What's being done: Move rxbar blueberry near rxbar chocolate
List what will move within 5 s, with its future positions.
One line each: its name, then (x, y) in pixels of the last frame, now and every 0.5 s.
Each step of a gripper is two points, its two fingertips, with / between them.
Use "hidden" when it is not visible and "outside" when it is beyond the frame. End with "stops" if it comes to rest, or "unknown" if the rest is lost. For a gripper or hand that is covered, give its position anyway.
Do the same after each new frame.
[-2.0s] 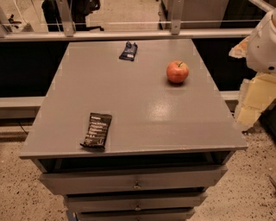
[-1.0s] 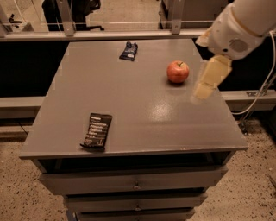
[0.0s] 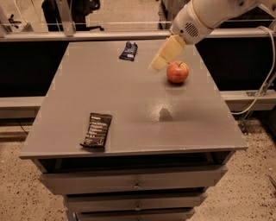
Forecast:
blue RXBAR blueberry bar: (129, 51) (129, 51) (129, 51) (129, 51) (129, 51) (129, 51) (129, 51) (128, 51) (126, 51) (124, 50) (123, 45)
robot gripper: (151, 70)/(156, 62) (135, 67)/(141, 59) (119, 64)/(126, 56) (109, 62)/(116, 54) (107, 62)/(114, 54) (111, 61)/(118, 53) (116, 60)/(122, 52) (118, 58)/(122, 52) (119, 57)/(121, 51) (119, 55)/(121, 51) (119, 48)/(120, 45)

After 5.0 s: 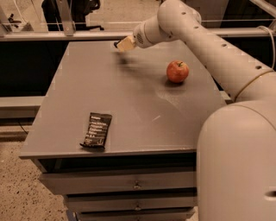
blue RXBAR blueberry bar: (123, 45) (125, 48) (127, 52) (129, 57) (130, 63) (129, 71) (129, 79) (120, 82) (113, 92) (118, 102) (126, 107)
robot gripper: (119, 48)/(120, 45) (121, 49)/(122, 46) (122, 48)/(123, 45) (123, 49)/(124, 46) (126, 54)/(128, 51) (126, 61)/(127, 58) (127, 69)/(128, 65) (120, 72)/(121, 68) (115, 83)/(116, 79) (122, 96)/(123, 92) (133, 104)/(134, 101)

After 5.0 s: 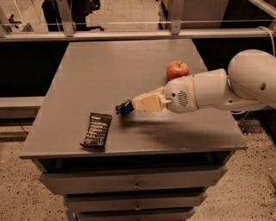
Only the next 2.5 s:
blue RXBAR blueberry bar: (126, 107) (130, 110) (130, 113) (131, 115) (132, 116) (132, 117)
robot gripper: (133, 104)/(134, 101) (138, 109)/(139, 105) (136, 117)/(139, 111) (140, 118)/(140, 111) (143, 118)/(142, 111) (145, 119)/(143, 110)

